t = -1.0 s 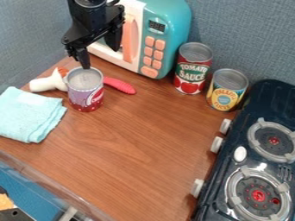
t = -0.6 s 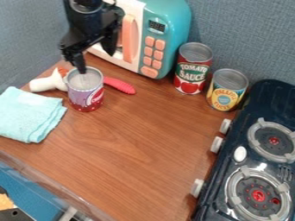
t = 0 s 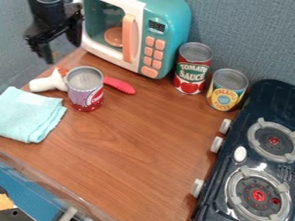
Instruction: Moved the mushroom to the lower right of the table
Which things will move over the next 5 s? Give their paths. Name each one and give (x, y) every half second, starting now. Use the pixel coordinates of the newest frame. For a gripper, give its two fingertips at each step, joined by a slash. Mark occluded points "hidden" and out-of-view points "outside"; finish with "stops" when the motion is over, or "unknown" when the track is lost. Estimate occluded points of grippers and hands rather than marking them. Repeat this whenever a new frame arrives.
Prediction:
white toy mushroom with brown cap: (53, 81) (53, 81) (52, 79) (51, 78) (51, 78) (56, 59) (85, 56) (110, 97) (118, 139) (125, 174) (125, 186)
black robot gripper: (50, 63)/(77, 47) (42, 68)/(68, 53) (45, 72)/(65, 60) (47, 75)/(61, 66) (49, 74)/(57, 68) (54, 53)/(62, 48) (83, 46)/(92, 40) (110, 86)/(121, 81) (121, 130)/(132, 126) (129, 167)/(142, 164) (124, 176)/(148, 174)

